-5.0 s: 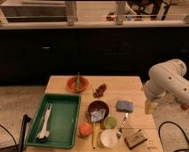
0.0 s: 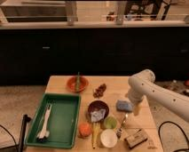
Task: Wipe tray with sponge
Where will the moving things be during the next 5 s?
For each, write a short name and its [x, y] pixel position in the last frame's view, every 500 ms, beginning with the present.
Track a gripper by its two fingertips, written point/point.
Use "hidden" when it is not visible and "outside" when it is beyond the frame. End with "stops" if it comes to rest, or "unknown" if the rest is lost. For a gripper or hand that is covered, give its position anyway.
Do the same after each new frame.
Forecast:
robot's right gripper: [136, 113]/[126, 96] [136, 113]/[125, 97] [136, 114]/[123, 98] [135, 114]/[123, 98] [131, 114]/[121, 98] [130, 113]/[123, 96] [129, 114]/[123, 97] [127, 112]/[122, 99] [126, 107]/[125, 103] [126, 105]/[126, 104] [127, 104]/[126, 103]

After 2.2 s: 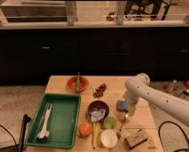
blue sponge: [125, 106] [125, 106] [125, 106] [125, 108] [126, 107] [127, 106] [126, 106] [122, 106] [118, 106] [115, 106] [111, 107]
robot's right gripper: [131, 114]/[123, 97] [130, 113]/[123, 96] [128, 114]/[123, 97] [126, 110]/[123, 101] [126, 105]/[126, 104] [126, 105]/[126, 104] [127, 103]/[127, 102] [128, 101]/[128, 99] [126, 101]/[126, 100] [124, 101]/[124, 100] [119, 101]/[119, 100]

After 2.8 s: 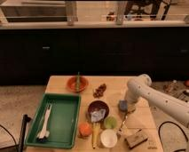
blue sponge: [127, 106] [123, 106] [120, 106] [116, 106] [112, 106] [109, 107] [105, 107] [101, 107] [98, 107] [94, 107] [90, 107]
robot's right gripper: [127, 104]/[126, 103] [128, 102]/[127, 100] [127, 100]/[127, 99] [126, 100]/[126, 99] [122, 101]/[121, 99] [117, 101]/[116, 100] [109, 102]/[108, 101] [102, 104]/[99, 100] [96, 106]/[93, 99] [91, 103]/[90, 101] [89, 103]/[88, 102]

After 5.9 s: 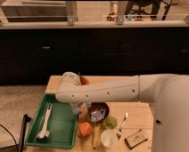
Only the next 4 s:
blue sponge: [81, 108] [78, 111] [75, 114] [72, 117] [69, 121] [66, 124] [63, 127] [61, 128] [59, 126]
robot's right gripper: [79, 105]/[79, 104] [78, 107]/[77, 106] [74, 111]/[73, 109] [70, 114]/[69, 113] [65, 118]/[64, 117] [63, 121]/[61, 120] [61, 123]/[60, 122] [60, 125]/[59, 124] [57, 123]/[56, 122]

